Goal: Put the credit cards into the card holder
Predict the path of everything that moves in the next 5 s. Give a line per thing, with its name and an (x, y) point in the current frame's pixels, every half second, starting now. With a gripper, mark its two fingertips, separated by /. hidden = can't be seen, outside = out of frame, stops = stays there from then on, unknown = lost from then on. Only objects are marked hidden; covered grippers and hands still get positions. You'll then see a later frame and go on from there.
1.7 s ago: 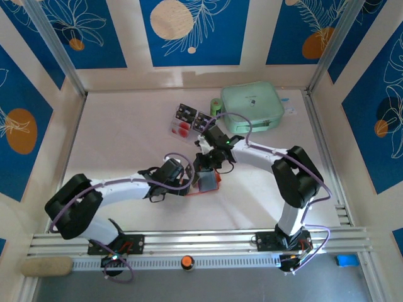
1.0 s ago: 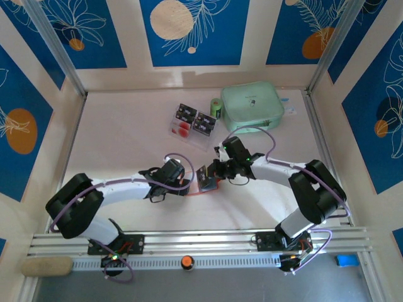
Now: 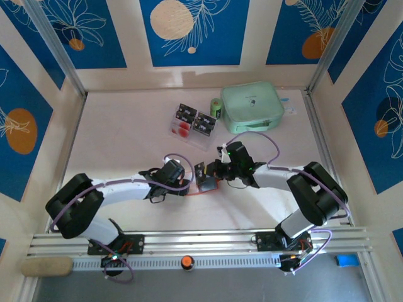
black credit card: (202, 173) (203, 176) (204, 179) (205, 181) (204, 181) (199, 182) (194, 182) (191, 183) stops
robot's left gripper: (165, 177)/(186, 180) (165, 177)/(186, 180) (165, 177)/(186, 180) (165, 177)/(186, 180) (165, 177)/(186, 180) (165, 177)/(186, 180) (165, 177)/(186, 180) (162, 178)/(183, 180) (159, 178)/(181, 179) (155, 176)/(177, 176) (154, 179)/(176, 179)
robot's right gripper: (208, 167)/(209, 167) (208, 171)/(208, 171) (210, 175)/(210, 175) (211, 177)/(211, 177) (210, 177)/(210, 177) (206, 177)/(206, 177) (202, 176)/(207, 177) (201, 175)/(202, 175) (195, 179)/(196, 179) (196, 176)/(196, 176) (197, 175)/(197, 175)

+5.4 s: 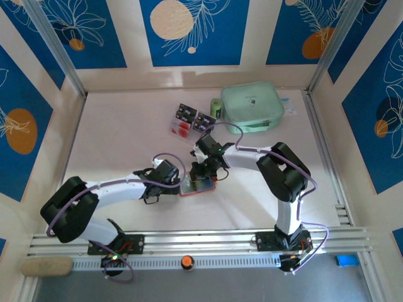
robot's left gripper: (154, 179)/(176, 179) (154, 179)/(176, 179) (154, 179)/(176, 179) (154, 179)/(176, 179) (154, 179)/(176, 179) (153, 179)/(175, 178) (152, 177)/(174, 176) (151, 171)/(174, 170) (157, 164)/(179, 163) (165, 161)/(187, 162) (175, 163)/(197, 167)
robot's right gripper: (195, 176)/(195, 176) (193, 178)/(193, 178) (197, 177)/(197, 177) (195, 180)/(195, 180) (196, 179)/(196, 179) (210, 169)/(219, 168) (214, 173)/(220, 173) (221, 174)/(221, 174) (230, 177)/(230, 177) (228, 172)/(233, 173) (223, 171)/(224, 171)

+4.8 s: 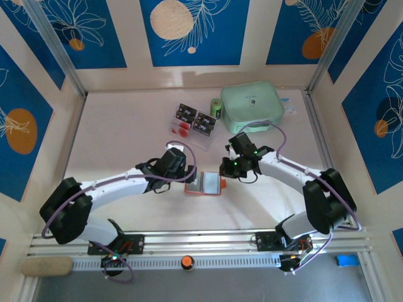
robot's left gripper: (172, 163)/(194, 165) (181, 165)/(202, 171) (183, 168)/(204, 176) (186, 169)/(206, 176) (185, 171)/(205, 179) (182, 172)/(203, 179) (182, 172)/(203, 179) (181, 172)/(202, 179) (178, 163)/(200, 169) (167, 161)/(189, 165) (161, 165)/(183, 169)
robot's right gripper: (226, 170)/(226, 170) (221, 174)/(222, 174) (220, 174)/(220, 174) (217, 175)/(217, 175) (216, 175)/(216, 175) (216, 170)/(218, 171) (215, 174)/(220, 175) (212, 173)/(216, 175) (205, 170)/(212, 172) (195, 166)/(203, 168) (190, 168)/(198, 170)

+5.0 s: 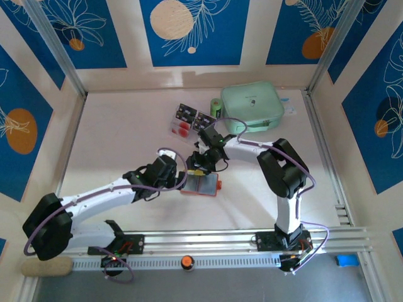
robot's left gripper: (161, 165)/(183, 169) (165, 171)/(186, 175) (165, 174)/(186, 179) stops
robot's right gripper: (190, 168)/(198, 170) (190, 168)/(198, 170) (195, 152)/(203, 155) (208, 117)/(217, 118) (205, 117)/(211, 115) (205, 118)/(211, 116) (206, 120)/(209, 119) (207, 120)/(207, 120) (205, 122)/(207, 121) stops

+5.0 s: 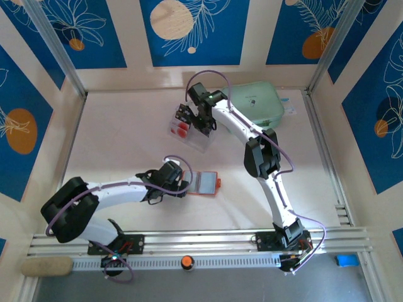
black credit card: (201, 128) (202, 128) (202, 128) (203, 128) (203, 128) (204, 132) (206, 137) (209, 143) (211, 167) (206, 176) (206, 175)
robot's left gripper: (164, 175)/(185, 180) (164, 175)/(185, 180) (163, 175)/(185, 180) (163, 175)/(185, 180) (163, 175)/(184, 180) (163, 175)/(184, 180) (163, 174)/(184, 179) (164, 169)/(186, 174) (168, 163)/(189, 170) (168, 165)/(189, 172) (169, 166)/(190, 174)
robot's right gripper: (205, 123)/(208, 121) (204, 120)/(208, 118) (204, 120)/(208, 117) (204, 119)/(209, 116) (205, 122)/(209, 119) (203, 122)/(204, 122) (200, 118)/(200, 117) (211, 129)/(211, 129) (220, 163)/(220, 163) (213, 170)/(213, 170) (214, 168)/(214, 168)

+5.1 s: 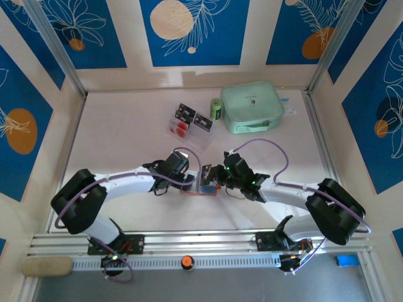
black credit card: (207, 175) (205, 175) (203, 175) (202, 175) (201, 176) (201, 177) (201, 179) (202, 181) stops
robot's right gripper: (214, 168)/(214, 168) (212, 168)/(212, 169) (211, 168)/(211, 168) (210, 167)/(210, 167) (209, 168)/(209, 168) (207, 169)/(207, 169) (207, 171)/(207, 171) (208, 174)/(209, 174) stops

